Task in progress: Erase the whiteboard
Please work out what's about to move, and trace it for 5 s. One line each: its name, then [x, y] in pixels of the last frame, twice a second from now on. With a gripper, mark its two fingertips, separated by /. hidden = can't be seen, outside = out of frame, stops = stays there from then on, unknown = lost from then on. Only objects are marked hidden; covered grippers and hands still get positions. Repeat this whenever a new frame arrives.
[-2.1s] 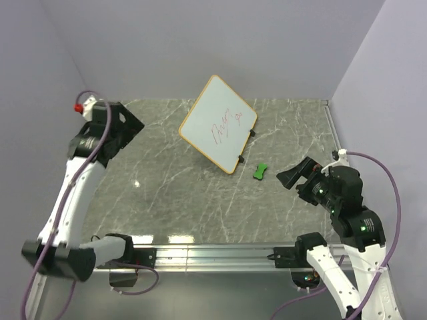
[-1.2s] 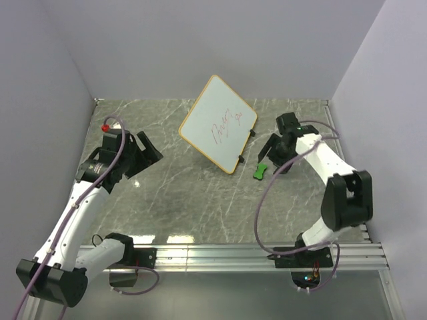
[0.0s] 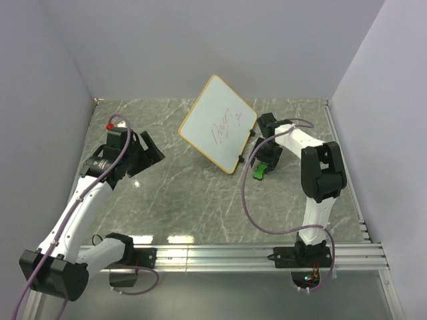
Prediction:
green bone-shaped eraser: [260, 171] [261, 171] [254, 158] [244, 142] [227, 128] [213, 128] [223, 141] [202, 134] [205, 131] [212, 128] [220, 127]
robot's left gripper: [144, 166]/[163, 155] [145, 167]/[164, 155] [155, 120]/[169, 112] [185, 110]/[194, 104] [202, 110]/[203, 109] [200, 112]/[201, 111] [199, 113]/[200, 113] [198, 115]/[199, 115] [197, 117]/[198, 117] stops
robot's right gripper: [253, 166]/[266, 172] [261, 172]/[262, 172] [256, 161]/[257, 162] [244, 133]/[247, 134] [224, 130]/[227, 132] [204, 123]/[206, 125] [230, 153]/[232, 154] [200, 133]/[203, 134] [221, 144]/[224, 145] [224, 140]/[227, 141] [218, 129]/[221, 131]

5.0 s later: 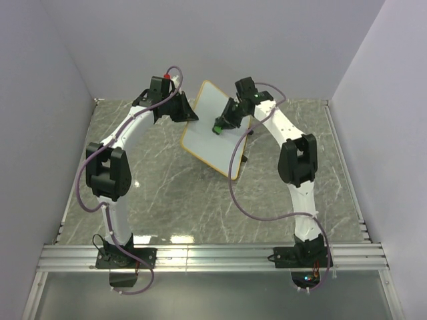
green bone-shaped eraser: [219, 126] [237, 137] [219, 108] [221, 104] [223, 100] [232, 110] [238, 115] [239, 110] [240, 116] [237, 114] [241, 114]
robot's right gripper: [216, 127]/[219, 129] [233, 139]/[236, 141] [216, 108]/[217, 111] [233, 128]/[235, 131] [224, 105]/[226, 108] [227, 107]/[229, 110] [237, 126]/[239, 129] [236, 107]/[237, 110] [240, 125]/[242, 128] [230, 105]/[232, 107] [238, 114]/[240, 116]

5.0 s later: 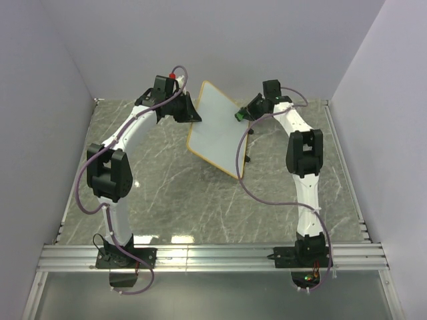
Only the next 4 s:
yellow-framed whiteboard: [220, 130] [220, 131] [220, 131] [222, 132] [224, 132] [225, 133] [225, 135] stops
green bone-shaped eraser: [242, 114] [219, 104] [235, 113] [245, 130] [253, 144] [261, 157] [264, 166] [261, 175] [262, 175]
robot's left gripper: [200, 121]/[201, 120] [200, 121]/[201, 121] [200, 123]/[202, 122] [201, 124]/[202, 123] [201, 124]/[202, 124] [208, 121]/[209, 121] [204, 135]/[215, 135] [202, 134]/[217, 134] [182, 123]/[201, 120]
robot's right gripper: [239, 115]/[240, 117] [216, 104]/[218, 107] [231, 114]/[233, 116] [210, 131]/[213, 133] [222, 144]/[225, 146] [259, 157]/[262, 159] [263, 169]/[283, 176] [267, 157]/[287, 165] [268, 152]/[289, 161]

